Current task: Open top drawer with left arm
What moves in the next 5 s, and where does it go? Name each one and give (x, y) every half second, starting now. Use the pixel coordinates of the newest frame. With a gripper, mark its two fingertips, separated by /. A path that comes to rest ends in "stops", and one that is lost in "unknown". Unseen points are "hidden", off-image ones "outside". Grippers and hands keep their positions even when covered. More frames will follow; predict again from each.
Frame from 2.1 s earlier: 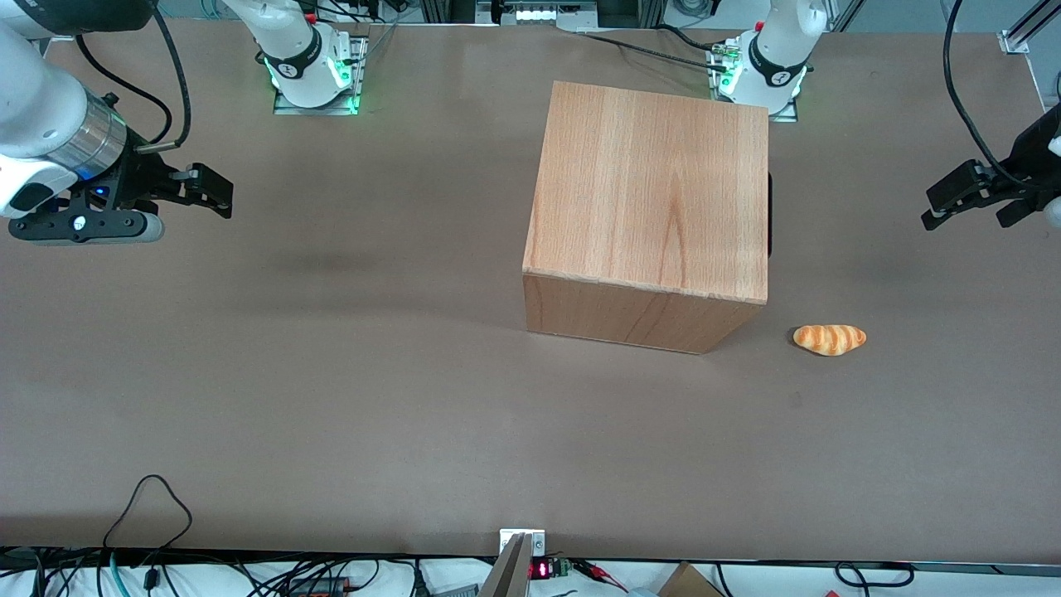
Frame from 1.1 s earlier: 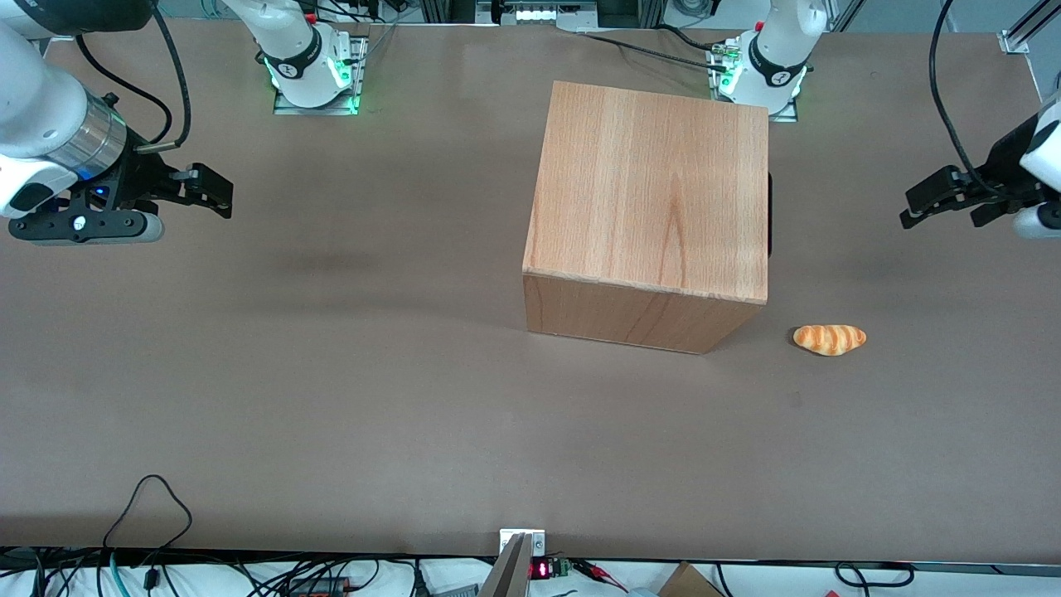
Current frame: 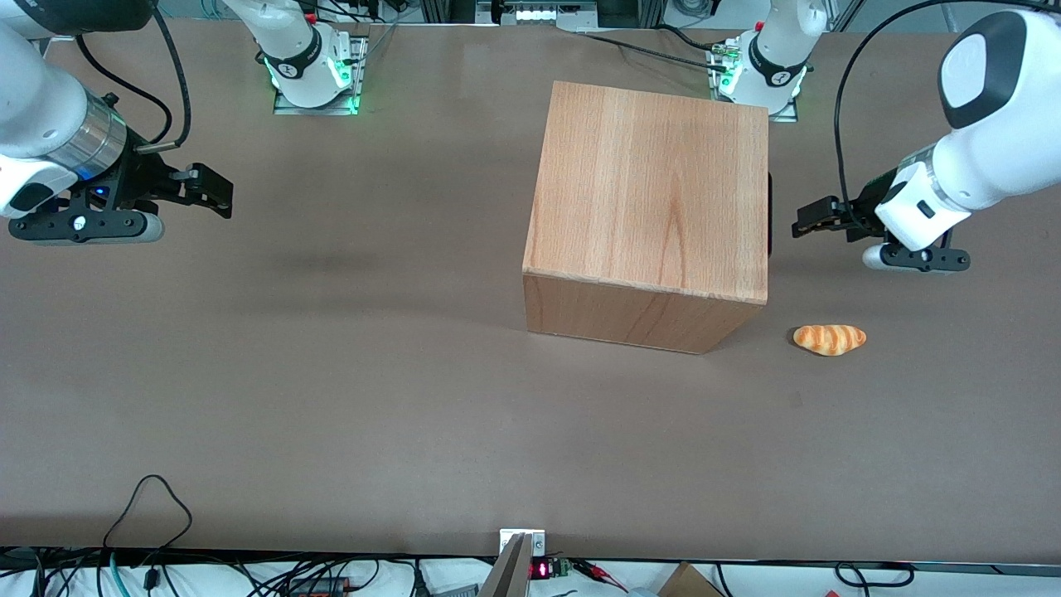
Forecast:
wooden top drawer with black handle: (661, 216) (661, 216) (661, 216) (661, 216) (661, 216) (663, 216) (666, 216) (670, 216) (683, 217) (701, 219) (717, 220)
right gripper: (799, 212)/(792, 232) (785, 216)/(779, 235) (773, 217)/(769, 235) (771, 217)/(768, 235) (769, 218)/(766, 234) (768, 220)/(765, 233) (770, 223)/(767, 235) (771, 225)/(769, 237) (784, 229)/(783, 239) (803, 232)/(801, 242) (820, 234)/(819, 244)

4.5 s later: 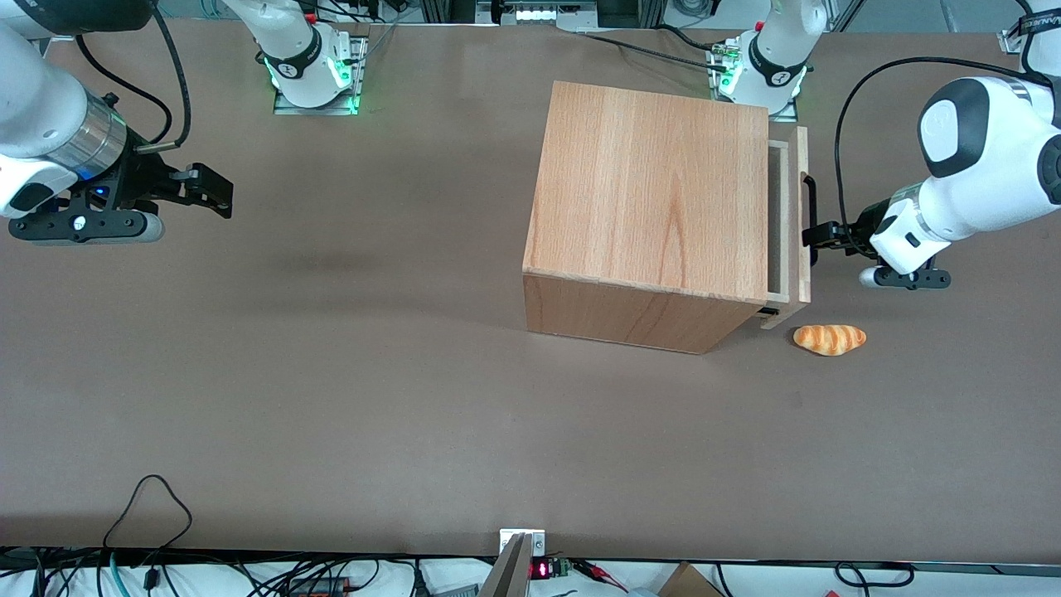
wooden top drawer with black handle: (703, 219) (719, 221) (737, 223) (751, 225) (763, 226) (775, 227) stops
right gripper: (804, 232)/(802, 242) (822, 234)/(820, 244) (842, 237)/(840, 247) (856, 238)/(855, 248) (870, 238)/(868, 249) (883, 239)/(881, 250) (902, 232)/(898, 246) (923, 223)/(915, 241) (944, 215)/(932, 236) (945, 200)/(934, 224) (940, 188)/(932, 214)

